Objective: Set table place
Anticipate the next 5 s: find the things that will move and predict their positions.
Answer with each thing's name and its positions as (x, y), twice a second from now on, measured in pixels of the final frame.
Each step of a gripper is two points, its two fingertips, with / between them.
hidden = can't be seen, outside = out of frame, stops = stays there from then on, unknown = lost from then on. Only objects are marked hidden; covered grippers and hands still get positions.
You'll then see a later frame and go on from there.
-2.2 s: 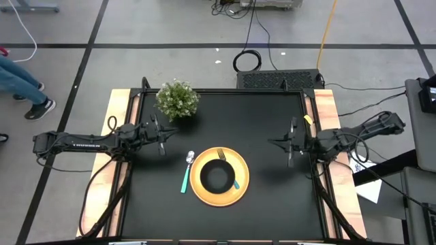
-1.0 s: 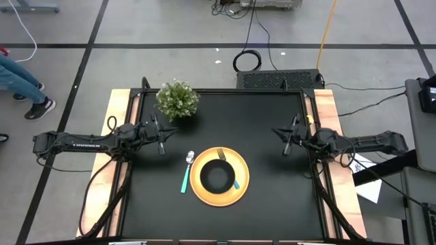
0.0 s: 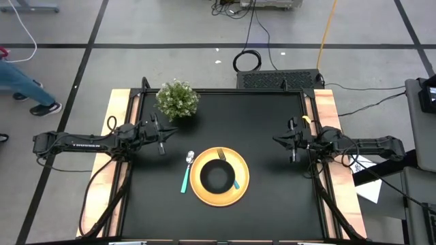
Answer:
left gripper: (178, 128)/(178, 131) (177, 133)/(177, 135) (177, 139)/(177, 145) (177, 144)/(177, 154) (179, 151)/(178, 162) (184, 161)/(181, 170) (187, 169)/(183, 177) (186, 172)/(181, 180) (190, 174)/(182, 181) stops

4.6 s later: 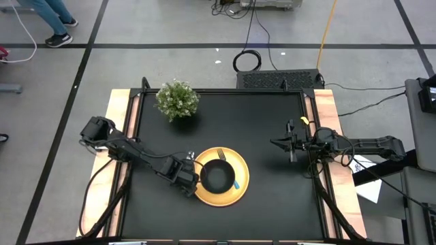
spoon with teal handle: (187, 171) (187, 171) (187, 171) (187, 171) (188, 174) (190, 174) (190, 159) (190, 144) (190, 141) (193, 142) (193, 153)
yellow plate: (219, 176) (219, 176) (219, 176) (219, 176) (219, 176) (228, 184) stops
black bowl: (217, 176) (217, 176) (217, 176) (217, 176) (217, 176) (226, 184) stops
fork with blue handle: (228, 169) (228, 169) (228, 169) (228, 169) (228, 169) (236, 176) stops
left gripper: (193, 175)/(183, 180) (193, 175)/(183, 180) (192, 176)/(182, 178) (190, 178)/(182, 177) (187, 178)/(184, 176) (188, 178)/(185, 176) (188, 163)/(186, 161) (189, 148)/(186, 146) (189, 145)/(186, 143) (189, 146)/(187, 143) (189, 156)/(187, 152)

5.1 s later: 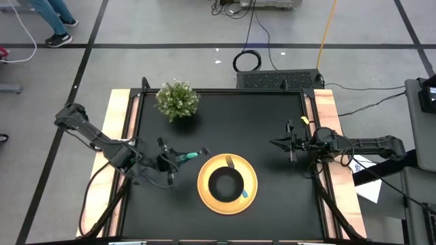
spoon with teal handle: (193, 155) (191, 184) (191, 184) (191, 184) (204, 176) (211, 179) (213, 180) (210, 176) (206, 175) (209, 178) (212, 178)
left gripper: (189, 159)/(187, 154) (187, 180)/(186, 184) (187, 180)/(186, 184) (187, 180)/(186, 184) (195, 175)/(194, 180) (200, 176)/(200, 181) (202, 176)/(202, 181) (200, 174)/(200, 178) (197, 172)/(197, 177) (201, 175)/(200, 179) (205, 175)/(204, 179)

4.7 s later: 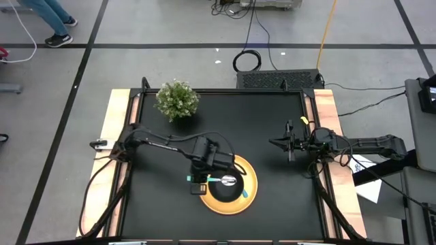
spoon with teal handle: (213, 180) (212, 177) (212, 176) (213, 177) (212, 171) (212, 166) (212, 166) (213, 169) (213, 171) (216, 173) (217, 174)
left gripper: (204, 177)/(204, 181) (205, 173)/(204, 177) (206, 170)/(204, 173) (208, 169)/(205, 172) (208, 163)/(205, 166) (208, 158)/(205, 161) (208, 159)/(205, 161) (209, 161)/(206, 163) (210, 163)/(207, 166) (213, 165)/(210, 167) (215, 166)/(212, 168)

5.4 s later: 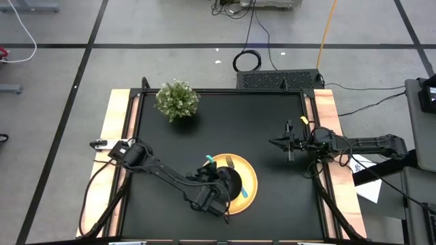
left gripper: (216, 166)/(213, 168) (216, 166)/(213, 168) (218, 165)/(211, 169) (221, 165)/(211, 171) (221, 165)/(211, 171) (220, 164)/(210, 171) (201, 153)/(197, 162) (202, 149)/(201, 152) (207, 135)/(206, 137) (209, 124)/(209, 126) (194, 126)/(194, 128)

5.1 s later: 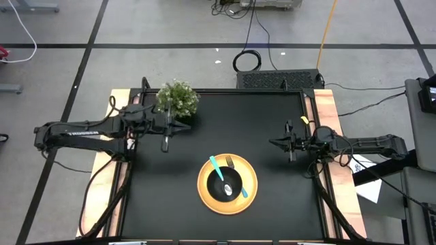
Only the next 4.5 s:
left gripper: (191, 127)/(191, 129) (185, 137)/(185, 139) (181, 144)/(181, 146) stops

